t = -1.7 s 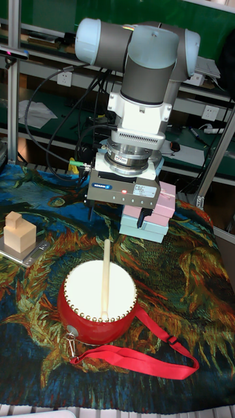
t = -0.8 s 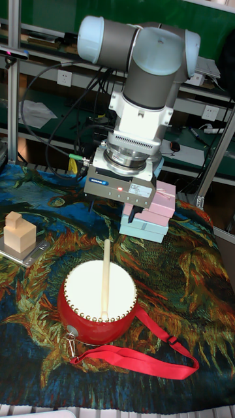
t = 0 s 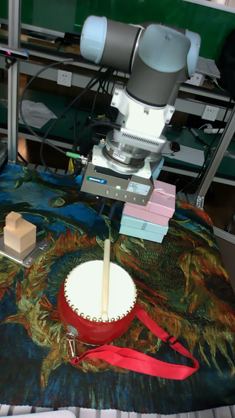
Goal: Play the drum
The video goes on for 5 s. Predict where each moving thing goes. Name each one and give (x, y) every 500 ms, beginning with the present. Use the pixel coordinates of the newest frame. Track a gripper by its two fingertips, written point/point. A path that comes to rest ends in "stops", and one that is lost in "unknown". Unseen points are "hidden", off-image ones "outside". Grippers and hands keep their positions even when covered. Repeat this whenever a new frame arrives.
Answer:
two-finger robot gripper: (100, 215)/(110, 218) (107, 219)/(117, 220) (111, 222)/(127, 224) (107, 226)/(131, 228) (104, 230)/(132, 232) (103, 234)/(131, 236) (101, 235)/(129, 237) stops

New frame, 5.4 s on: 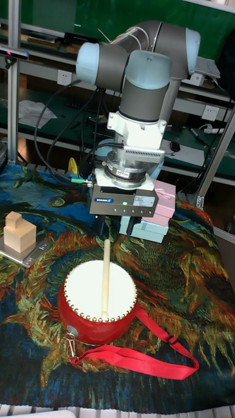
two-finger robot gripper: (101, 235)/(129, 237) (103, 232)/(131, 233) (103, 230)/(131, 231) (100, 230)/(127, 231) (97, 231)/(124, 233) (98, 235)/(124, 236) (97, 239)/(124, 241) (97, 245)/(124, 246) (96, 250)/(123, 251) (95, 253)/(122, 254) (94, 256)/(121, 257)

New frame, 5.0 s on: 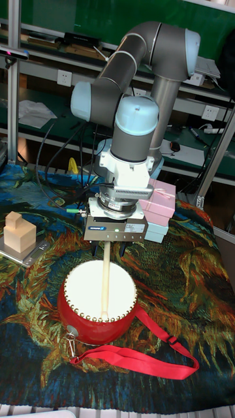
wooden drumstick: (106, 280) (106, 280) (106, 280) (106, 278) (105, 275) (105, 268) (106, 254) (108, 244) (109, 244) (110, 252) (110, 259)
two-finger robot gripper: (94, 256)/(121, 257) (98, 255)/(119, 256) (102, 254)/(115, 255) (102, 252)/(113, 253) (102, 249)/(111, 250) (102, 241)/(110, 242) (104, 228)/(112, 229) (106, 220)/(114, 221) (105, 227)/(113, 228) (102, 242)/(110, 243) (100, 257)/(108, 258)

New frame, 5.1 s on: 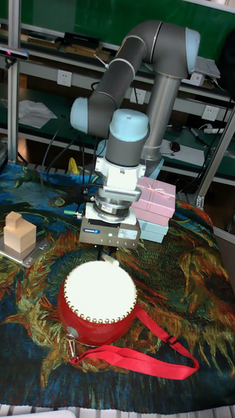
wooden drumstick: (111, 260) (113, 251) (115, 242) (117, 237) (114, 246) (113, 253) (111, 258) (110, 262) (109, 266) (109, 269) (108, 271)
two-finger robot gripper: (99, 260)/(107, 261) (102, 249)/(110, 250) (104, 238)/(113, 239) (106, 231)/(115, 232) (104, 239)/(113, 240) (102, 245)/(112, 247) (101, 249)/(111, 251) (101, 253)/(110, 255) (100, 257)/(109, 258) (99, 260)/(108, 261) (99, 261)/(108, 262)

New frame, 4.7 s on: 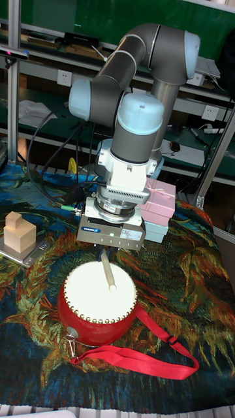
wooden drumstick: (108, 271) (108, 271) (108, 272) (106, 279) (103, 289) stops
two-finger robot gripper: (99, 261)/(108, 262) (99, 261)/(107, 262) (98, 261)/(107, 263) (98, 261)/(108, 262) (98, 260)/(110, 262) (97, 253)/(111, 254) (97, 245)/(113, 247) (96, 238)/(113, 240) (96, 231)/(108, 233) (94, 228)/(103, 229) (89, 230)/(92, 231)

